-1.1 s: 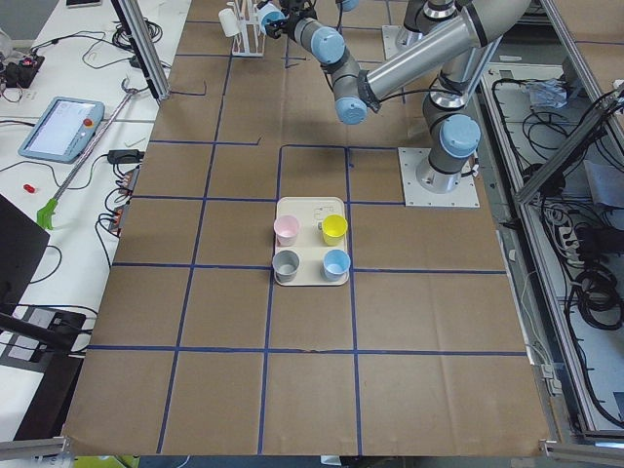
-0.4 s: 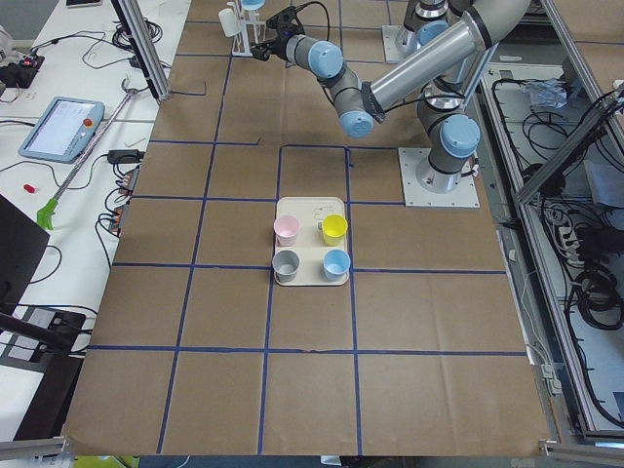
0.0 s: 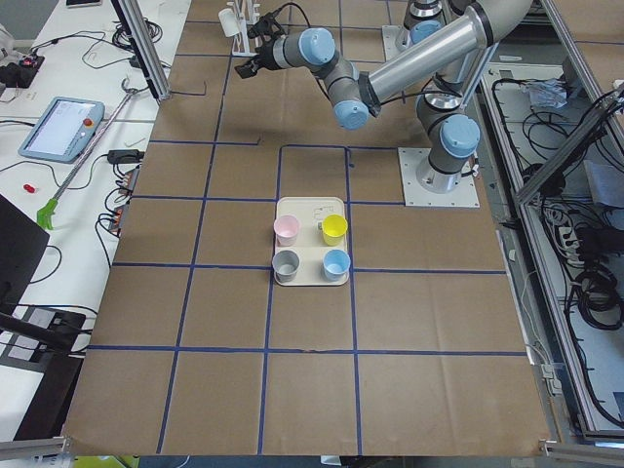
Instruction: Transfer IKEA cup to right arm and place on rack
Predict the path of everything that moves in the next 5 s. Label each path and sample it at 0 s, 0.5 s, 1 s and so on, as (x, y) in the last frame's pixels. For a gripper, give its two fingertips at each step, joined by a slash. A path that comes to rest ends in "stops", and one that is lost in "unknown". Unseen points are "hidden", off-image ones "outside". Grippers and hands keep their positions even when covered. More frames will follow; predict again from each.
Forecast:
robot's left gripper: (241, 67)/(260, 50) (230, 83)/(245, 64) (250, 96)/(260, 77) (286, 85)/(289, 65) (303, 89)/(305, 70) (289, 89)/(292, 70) (283, 86)/(286, 66) stops

